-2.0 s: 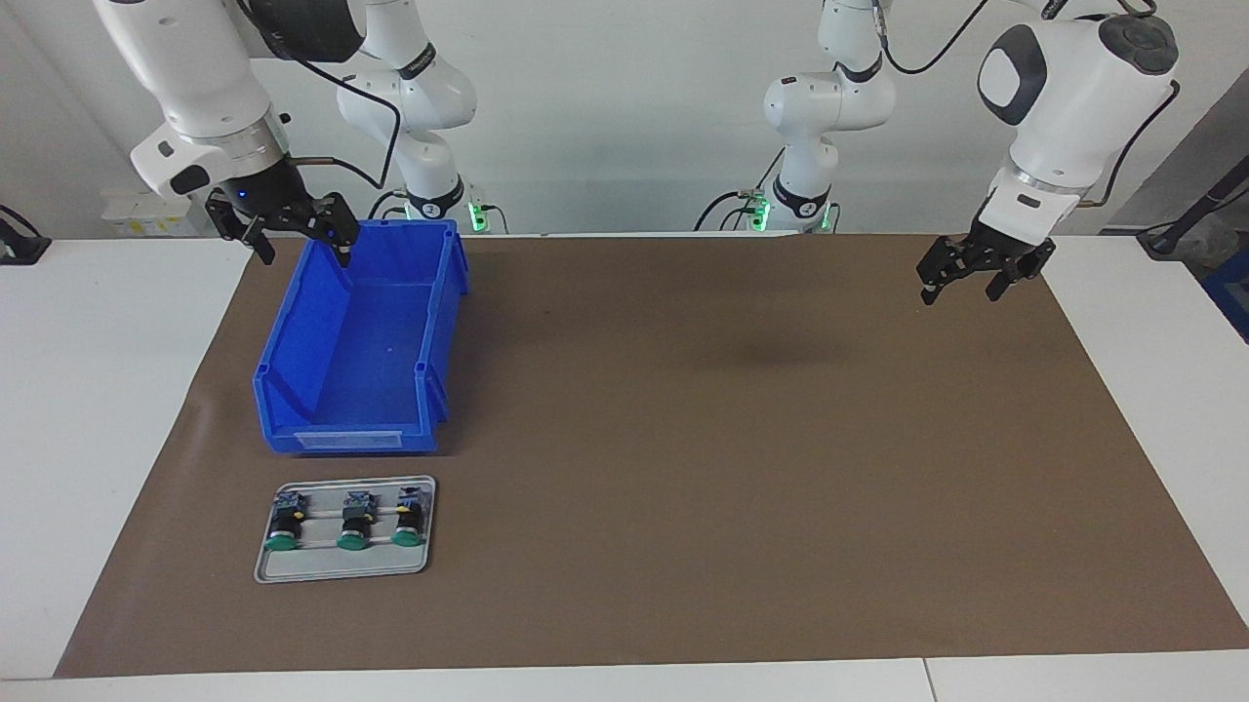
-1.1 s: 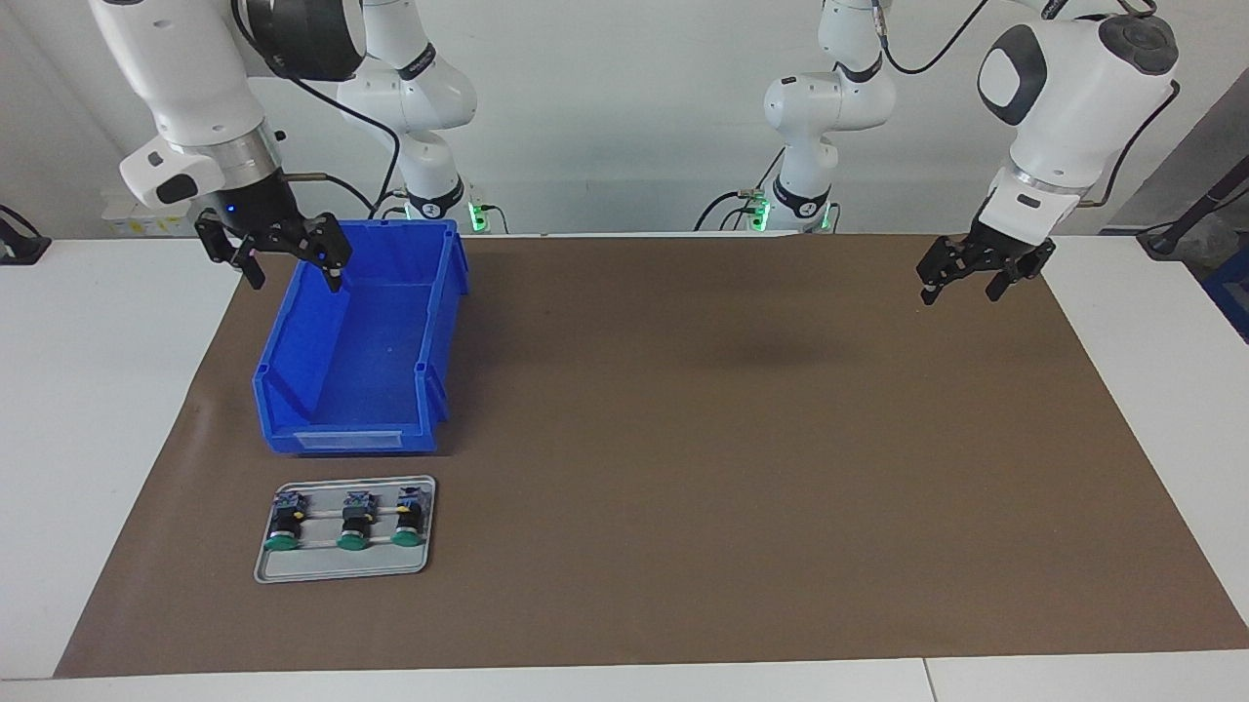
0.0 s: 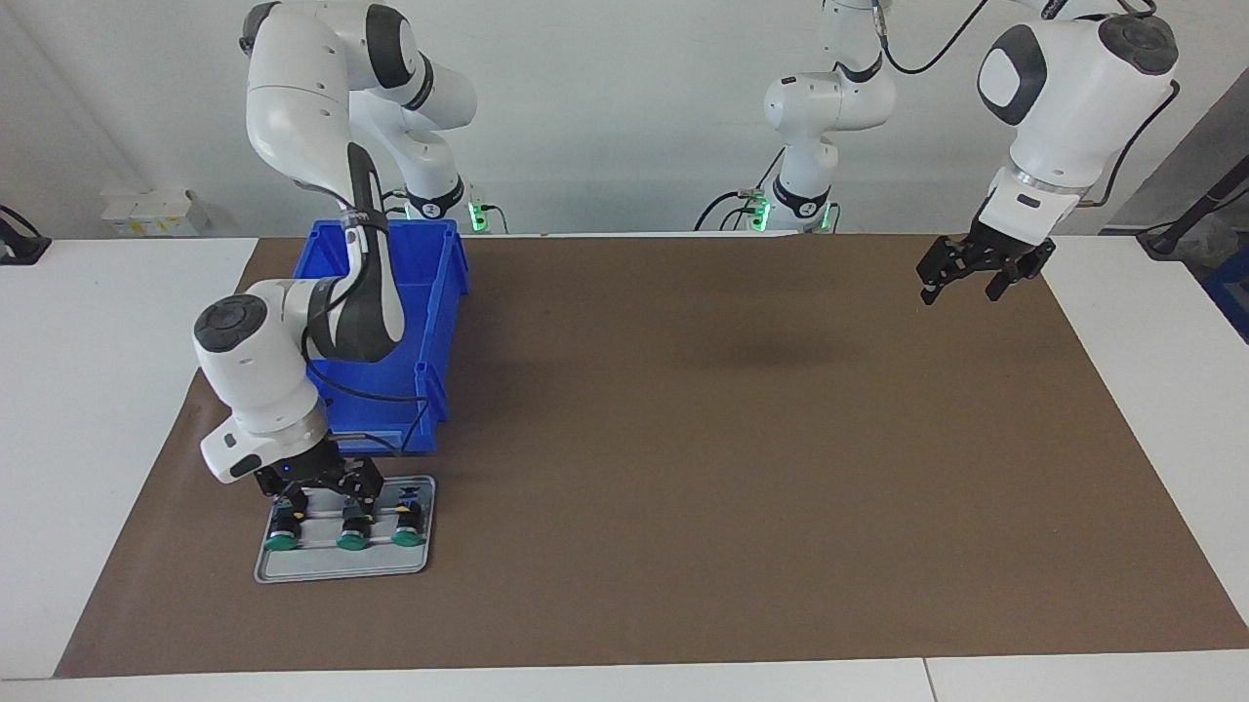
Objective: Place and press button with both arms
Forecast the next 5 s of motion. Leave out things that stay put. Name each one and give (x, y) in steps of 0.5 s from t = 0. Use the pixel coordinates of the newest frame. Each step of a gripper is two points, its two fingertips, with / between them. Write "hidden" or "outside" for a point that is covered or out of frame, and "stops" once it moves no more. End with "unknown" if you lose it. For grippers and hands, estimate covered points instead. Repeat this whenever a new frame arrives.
green-capped push button: (355, 521) (355, 521) (355, 521) (351, 520) (342, 518) (333, 517) (443, 473) (628, 421) (710, 403) (718, 403) (726, 402)
robot's right gripper: (305, 509)/(366, 510) (314, 516)/(374, 514) (323, 517)/(375, 515) (337, 521)/(363, 519) (327, 529)/(353, 530) (335, 501)/(351, 517) (504, 443)/(511, 464) (645, 416)/(651, 436) (717, 394)/(723, 412) (724, 397)/(731, 414) (729, 392)/(740, 413)

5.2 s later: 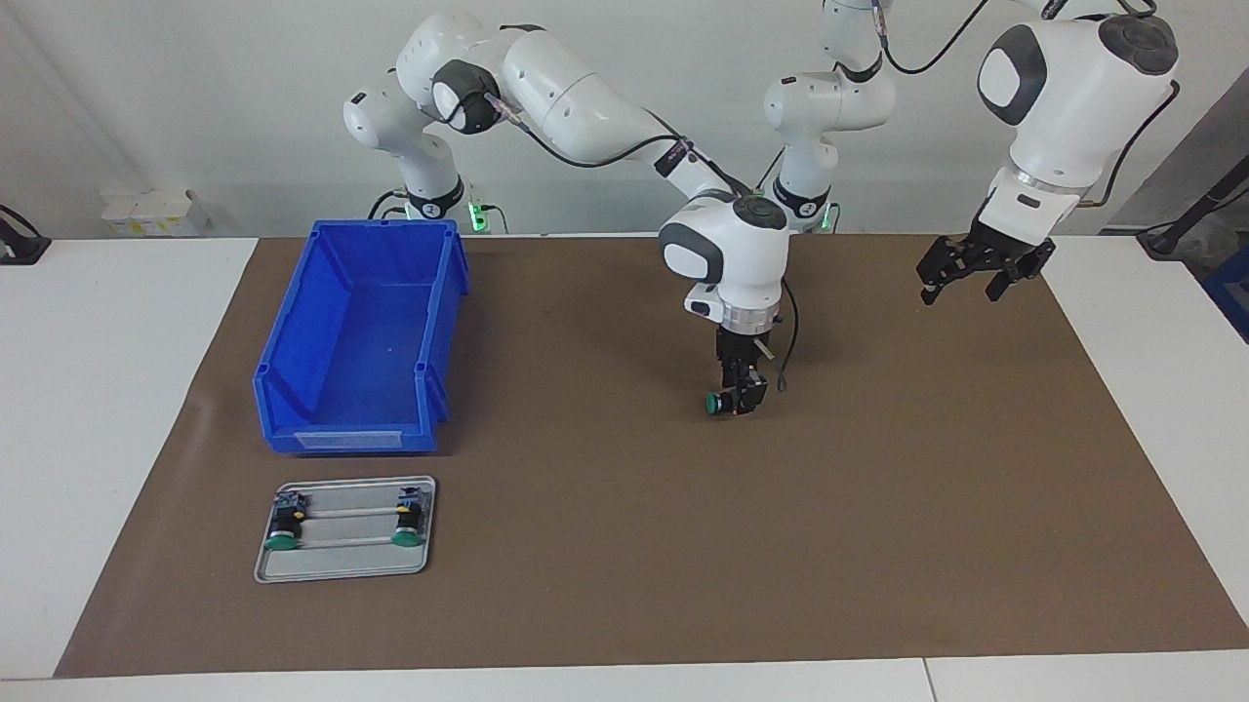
robot's left gripper: (931, 299)/(992, 295) (931, 299)/(992, 294) (875, 293)/(938, 294) (830, 298)/(891, 322) (764, 321)/(801, 361) (741, 363)/(761, 404) (729, 397)/(741, 437) (727, 396)/(733, 434) (728, 389)/(733, 427) (714, 388)/(716, 423) (715, 394)/(716, 423)
robot's right gripper: (730, 382)/(748, 413) (651, 386)/(679, 424) (494, 379)/(534, 415) (323, 352)/(377, 380) (233, 285)/(293, 308) (237, 267)/(309, 275) (247, 268)/(319, 276) (250, 266)/(321, 273) (244, 261)/(313, 270) (255, 249)/(326, 258) (250, 247)/(321, 256)

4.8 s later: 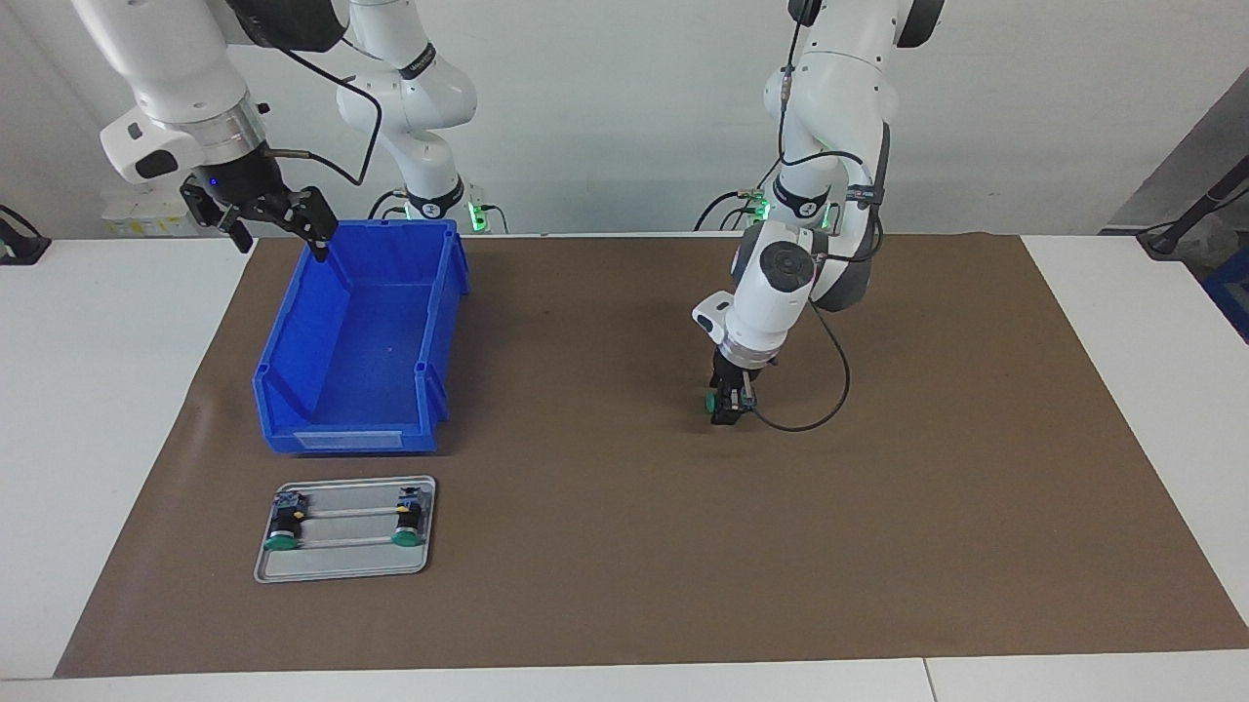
green-capped push button: (730, 402) (734, 406) (739, 411) (751, 414) (778, 417) (775, 427) (768, 438) (762, 445) (758, 437) (758, 429) (775, 417)
robot's left gripper: (715, 389)/(717, 422) (717, 403)/(717, 422) (719, 407)/(720, 422) (743, 421)/(748, 436) (762, 418)/(769, 435) (768, 412)/(776, 430) (748, 424)/(758, 443) (742, 445)/(752, 462) (744, 437)/(753, 455) (744, 427)/(752, 445) (767, 409)/(774, 426)

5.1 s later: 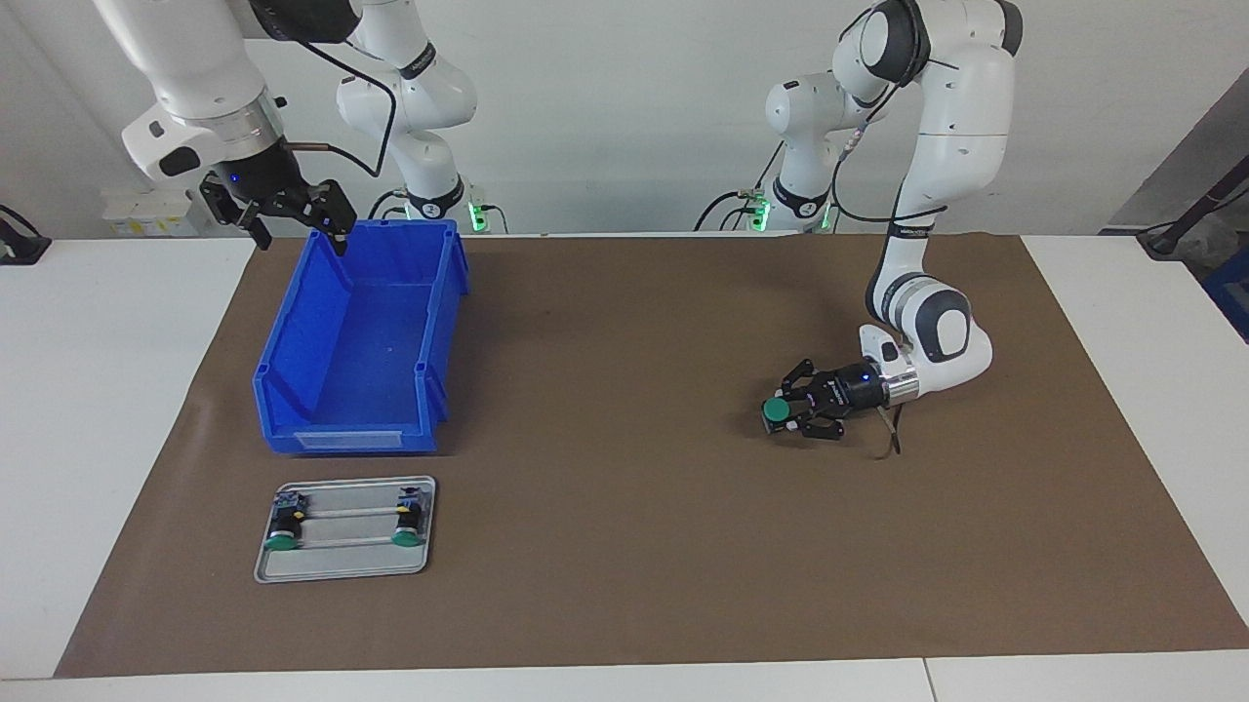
robot's left gripper: (767, 407)/(774, 425) (764, 403)/(771, 420) (764, 401)/(771, 417) (767, 399)/(774, 416) (772, 398)/(779, 415) (772, 394)/(781, 416) (776, 383)/(793, 425) (778, 382)/(796, 426) (775, 378)/(791, 422) (771, 376)/(787, 420) (820, 371)/(835, 417)

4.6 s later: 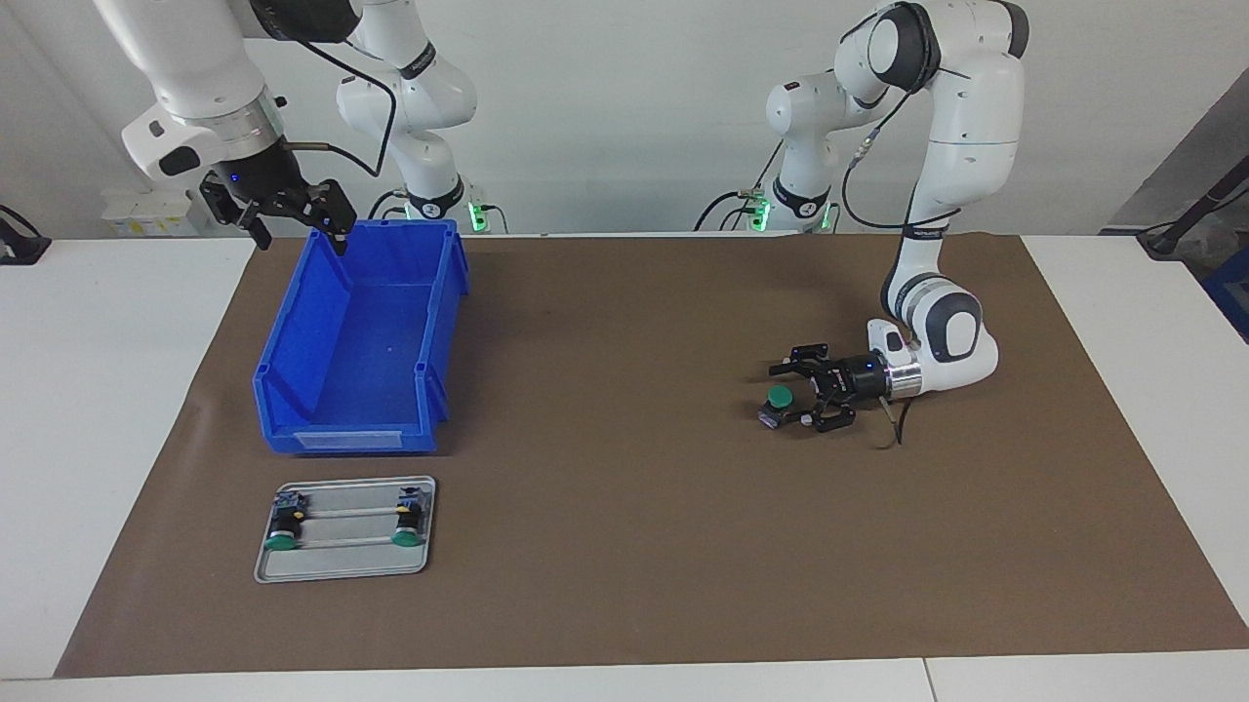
robot's left gripper: (772, 376)/(788, 419) (849, 367)/(862, 414) (962, 314)/(992, 370) (935, 274)/(976, 318) (935, 275)/(975, 318) (929, 276)/(971, 317) (886, 314)/(945, 337) (881, 325)/(930, 339) (811, 345)/(818, 345) (801, 371)/(802, 371) (785, 411)/(785, 411)

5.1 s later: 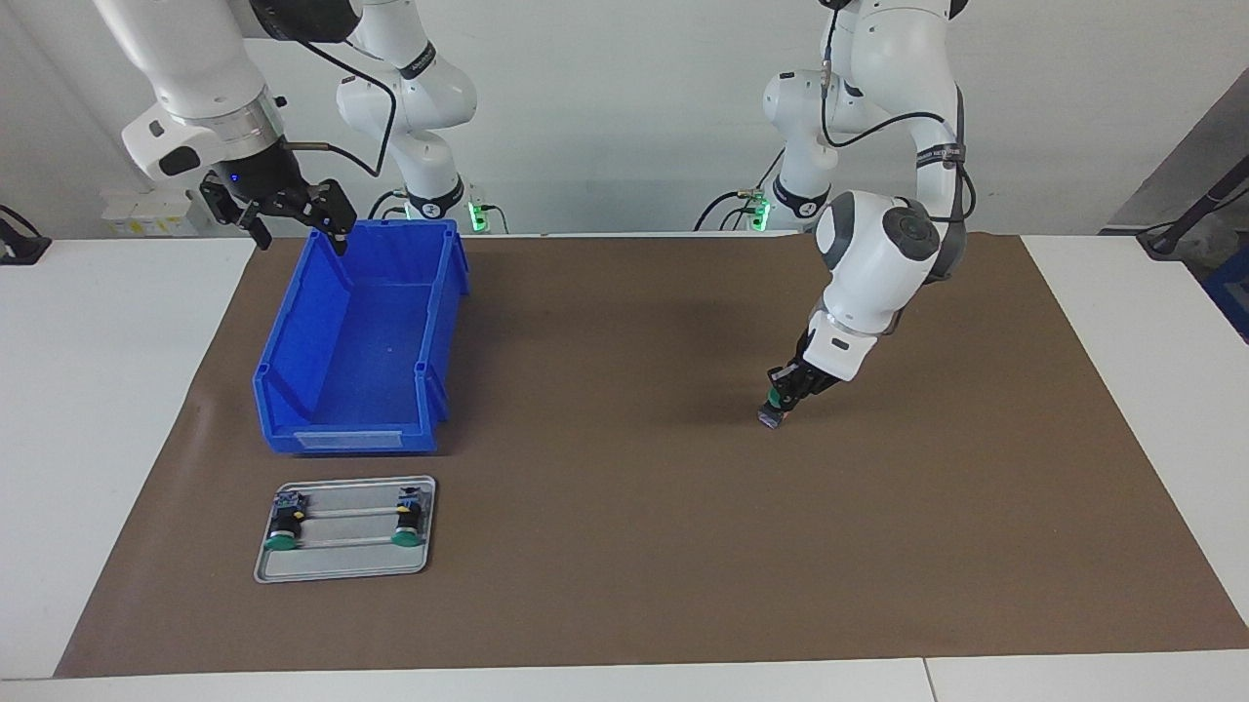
robot's left gripper: (785, 413)/(785, 412) (786, 413)/(786, 413) (784, 412)/(784, 412) (783, 413)/(783, 413) (783, 413)/(783, 413) (784, 404)/(784, 404) (812, 359)/(821, 359) (892, 309)/(951, 309) (911, 285)/(972, 284) (955, 301)/(1016, 296) (929, 303)/(992, 302)
robot's right gripper: (268, 244)/(338, 250) (268, 244)/(338, 250) (268, 244)/(338, 250) (268, 244)/(338, 250) (268, 244)/(338, 250) (268, 244)/(338, 250) (268, 244)/(338, 250) (266, 244)/(337, 250) (383, 286)/(449, 295) (567, 346)/(623, 365) (695, 378)/(749, 392)

